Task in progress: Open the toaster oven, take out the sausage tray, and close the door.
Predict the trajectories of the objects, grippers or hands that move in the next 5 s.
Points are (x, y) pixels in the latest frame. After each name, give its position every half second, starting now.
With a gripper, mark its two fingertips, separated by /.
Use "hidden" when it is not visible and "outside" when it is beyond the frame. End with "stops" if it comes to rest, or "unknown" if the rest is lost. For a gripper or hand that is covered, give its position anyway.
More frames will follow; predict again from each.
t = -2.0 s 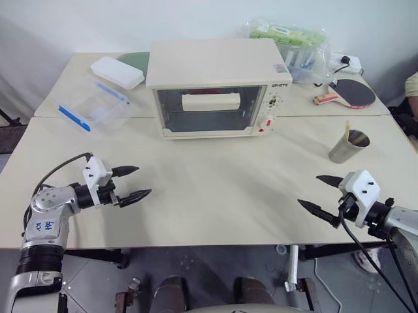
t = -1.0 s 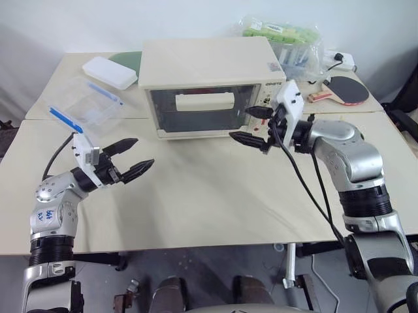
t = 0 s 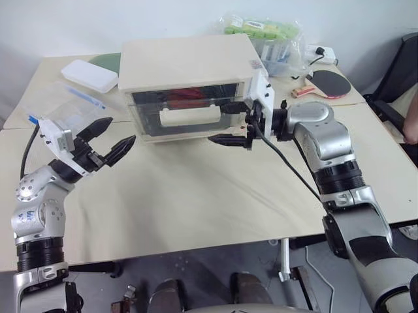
glass toaster oven door: (190, 120) (191, 127) (191, 132) (195, 143) (199, 154) (197, 159) (193, 160) (190, 161) (187, 162) stops
metal tray with sausages: (185, 98) (185, 98) (185, 98) (188, 98) (191, 97) (188, 98) (184, 98) (179, 99) (176, 99) (176, 101) (175, 105)
left gripper: (113, 119)/(136, 136) (124, 106)/(129, 111) (154, 118)/(156, 121) (160, 133)/(162, 136) (167, 149)/(168, 151) (157, 154)/(158, 156) (136, 151)/(138, 153) (115, 149)/(118, 151) (110, 147)/(115, 149) (108, 143)/(120, 148) (109, 141)/(126, 149)
right gripper: (219, 108)/(208, 138) (217, 121)/(205, 152) (217, 127)/(206, 158) (235, 132)/(226, 164) (253, 136)/(246, 170) (235, 118)/(228, 149) (218, 113)/(214, 135) (201, 109)/(201, 121) (198, 106)/(198, 113) (199, 108)/(198, 112) (199, 114)/(199, 117)

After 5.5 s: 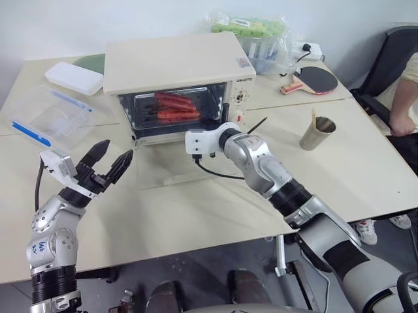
glass toaster oven door: (185, 162) (185, 162) (185, 162) (185, 162) (185, 162) (185, 162) (186, 162) (191, 160) (195, 158) stops
metal tray with sausages: (175, 109) (177, 111) (177, 110) (175, 108) (177, 117) (179, 127) (181, 137) (183, 145) (182, 149) (181, 150) (182, 153)
left gripper: (109, 140)/(133, 150) (109, 138)/(132, 148) (108, 138)/(131, 149) (108, 138)/(131, 149) (109, 142)/(132, 152) (111, 144)/(132, 153) (111, 145)/(128, 155) (129, 154)/(133, 163) (142, 158)/(138, 165) (145, 155)/(143, 160) (150, 160)/(148, 163)
right gripper: (200, 119)/(201, 122) (199, 120)/(201, 125) (204, 113)/(204, 123) (202, 112)/(202, 119) (205, 123)/(205, 126) (207, 132)/(207, 134) (210, 140)/(210, 143) (214, 145)/(214, 147) (216, 147)/(216, 150) (215, 146)/(215, 149) (219, 150)/(220, 155)

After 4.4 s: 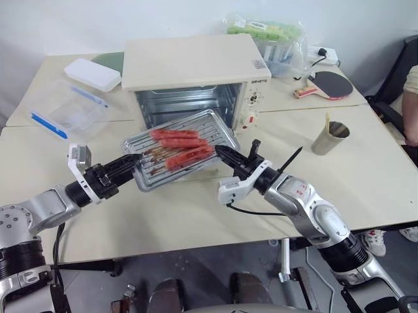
glass toaster oven door: (195, 158) (195, 158) (196, 158) (198, 158) (199, 158) (199, 158) (200, 158) (200, 136) (197, 117) (196, 113) (198, 112)
metal tray with sausages: (181, 149) (184, 152) (176, 159) (169, 167) (149, 173) (124, 180) (98, 186) (90, 192) (118, 198) (167, 192) (198, 190)
left gripper: (143, 155)/(141, 160) (151, 158)/(149, 161) (146, 167)/(144, 170) (140, 176)/(139, 179) (123, 186)/(122, 189) (100, 199)/(101, 202) (78, 211)/(79, 215) (71, 218)/(73, 221) (95, 218)/(96, 221) (138, 198)/(137, 202) (167, 188)/(166, 191)
right gripper: (215, 145)/(215, 148) (217, 148)/(217, 151) (229, 156)/(230, 171) (242, 164)/(244, 192) (245, 167)/(246, 192) (242, 169)/(243, 184) (238, 172)/(240, 176) (235, 145)/(236, 147) (236, 120)/(237, 122) (245, 154)/(245, 157) (260, 163)/(260, 165)

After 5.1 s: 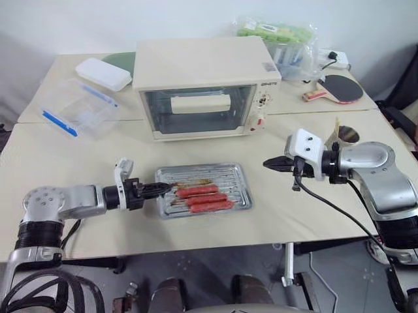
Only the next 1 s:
left gripper: (172, 186)/(171, 189) (185, 173)/(176, 178) (159, 175)/(153, 179)
right gripper: (263, 163)/(263, 165) (271, 164)/(272, 166) (281, 158)/(276, 186)

